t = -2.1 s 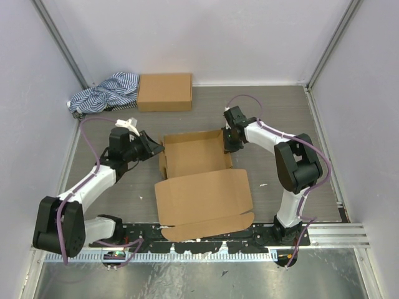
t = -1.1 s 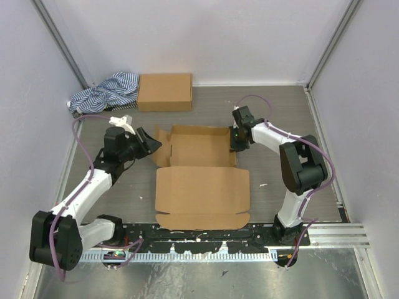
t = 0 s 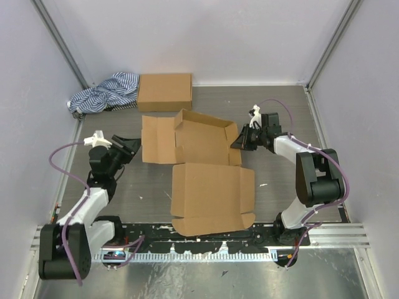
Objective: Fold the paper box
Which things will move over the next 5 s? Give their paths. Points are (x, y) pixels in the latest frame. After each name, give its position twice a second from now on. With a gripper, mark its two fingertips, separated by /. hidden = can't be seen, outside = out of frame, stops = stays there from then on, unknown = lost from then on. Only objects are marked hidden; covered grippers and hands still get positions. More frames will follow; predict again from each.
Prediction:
brown cardboard box with hinged lid: (204, 172) (203, 173) (206, 176) (205, 182) (203, 189) (203, 192) (201, 192) stops
robot's left gripper: (137, 145)/(141, 139) (153, 138)/(153, 134) (160, 137)/(160, 134) (162, 145)/(164, 142) (163, 156)/(168, 153) (165, 163)/(171, 161) (162, 165)/(166, 165) (161, 163)/(161, 163) (161, 163)/(161, 163) (158, 163)/(162, 163) (162, 162)/(162, 162)
robot's right gripper: (232, 146)/(232, 146) (230, 148)/(230, 148) (228, 148)/(228, 148) (228, 152)/(228, 152) (225, 155)/(226, 155) stops

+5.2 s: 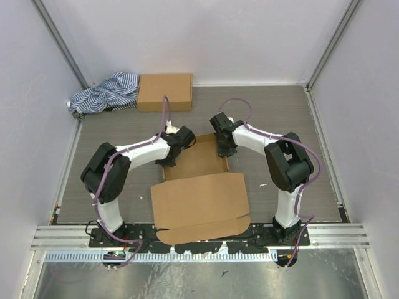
brown cardboard box with hinged lid: (199, 189) (200, 188) (200, 187) (200, 187) (200, 187) (200, 188) (188, 174) (165, 167) (150, 170) stops
robot's left gripper: (158, 162)/(163, 163) (156, 158)/(165, 159) (154, 148)/(165, 148) (147, 155)/(157, 154) (137, 159)/(148, 157) (137, 162)/(147, 160) (138, 162)/(149, 160) (143, 161)/(153, 159) (141, 160)/(151, 158) (140, 165)/(149, 163) (140, 166)/(150, 164)
robot's right gripper: (224, 156)/(226, 156) (224, 154)/(230, 154) (224, 137)/(235, 138) (199, 119)/(208, 113) (182, 140)/(188, 132) (183, 143)/(188, 135) (199, 138)/(200, 138) (201, 179)/(209, 176) (192, 153)/(202, 147) (186, 163)/(194, 158) (187, 158)/(195, 153)

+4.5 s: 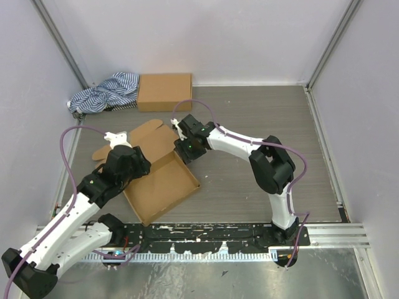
brown cardboard box with hinged lid: (150, 171) (150, 171) (153, 170) (172, 167) (186, 161) (195, 156) stops
robot's left gripper: (140, 165)/(149, 163) (140, 166)/(150, 164) (140, 166)/(150, 164) (140, 166)/(150, 164) (145, 154)/(156, 151) (139, 146)/(149, 141) (145, 154)/(154, 149) (154, 162)/(161, 160) (155, 169)/(162, 168) (150, 167)/(159, 166) (138, 152)/(147, 148)
robot's right gripper: (185, 163)/(193, 158) (186, 157)/(194, 153) (183, 168)/(188, 165) (201, 169)/(202, 168) (221, 170)/(233, 169) (228, 136)/(245, 140) (220, 168)/(233, 167) (228, 172)/(228, 172) (230, 170)/(230, 170) (223, 170)/(236, 167) (233, 137)/(248, 140)

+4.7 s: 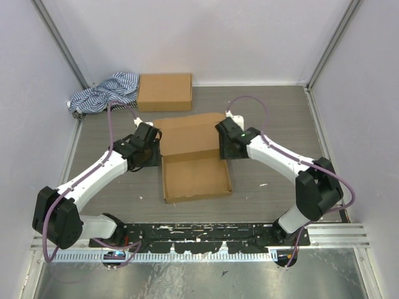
brown cardboard box with hinged lid: (193, 157) (193, 157) (193, 157) (193, 157) (196, 155) (198, 151) (197, 146) (199, 143) (201, 143) (200, 146) (198, 149)
robot's left gripper: (148, 163)/(158, 162) (140, 151)/(147, 145) (148, 148)/(154, 143) (152, 136)/(157, 132) (160, 125)/(160, 125) (161, 122)/(161, 122) (162, 120)/(162, 120) (150, 124)/(158, 124) (144, 122)/(152, 121) (156, 111)/(168, 113) (158, 96)/(166, 98)
robot's right gripper: (226, 156)/(240, 155) (227, 129)/(241, 133) (219, 132)/(230, 135) (216, 125)/(223, 127) (221, 125)/(222, 125) (228, 117)/(228, 117) (228, 117)/(229, 117) (235, 118)/(235, 118) (237, 125)/(237, 125) (235, 131)/(236, 131) (232, 135)/(233, 135)

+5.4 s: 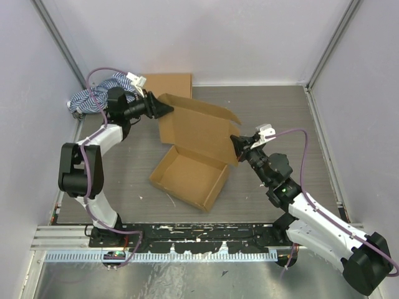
brown cardboard box with hinged lid: (196, 150) (196, 156) (198, 156) (207, 133) (202, 116) (203, 131) (201, 140) (200, 140) (199, 137) (194, 136) (193, 134)
robot's left gripper: (169, 106)/(173, 107) (168, 112)/(173, 115) (165, 121)/(169, 124) (167, 121)/(167, 121) (166, 111)/(166, 111) (171, 118)/(171, 118) (173, 126)/(173, 126) (172, 122)/(172, 122) (172, 119)/(172, 119) (164, 114)/(168, 118) (144, 105)/(157, 113)
robot's right gripper: (232, 135)/(232, 135) (231, 134)/(232, 134) (232, 135)/(232, 135) (223, 127)/(231, 124) (229, 124)/(240, 122) (233, 118)/(247, 115) (232, 120)/(250, 115) (234, 119)/(246, 115) (227, 120)/(234, 116) (227, 117)/(228, 117) (227, 119)/(227, 119)

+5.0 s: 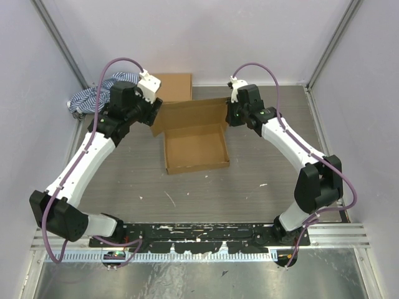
brown cardboard box with hinged lid: (193, 134) (194, 133) (194, 134) (194, 135) (194, 136) (195, 139) (196, 146) (197, 151) (198, 154) (199, 155) (196, 151)
robot's left gripper: (143, 104)/(156, 112) (142, 110)/(156, 117) (148, 119)/(159, 124) (156, 124)/(159, 125) (161, 122)/(163, 122) (164, 127)/(165, 127) (165, 148)/(169, 148) (157, 164)/(161, 164) (156, 156)/(163, 156) (171, 155)/(176, 156) (172, 153)/(178, 154)
robot's right gripper: (227, 120)/(227, 119) (226, 116)/(226, 116) (226, 117)/(226, 117) (224, 118)/(225, 118) (224, 121)/(224, 121) (226, 126)/(226, 126) (222, 150)/(232, 149) (228, 169)/(242, 166) (226, 162)/(233, 161) (218, 157)/(219, 157) (214, 149)/(216, 149)

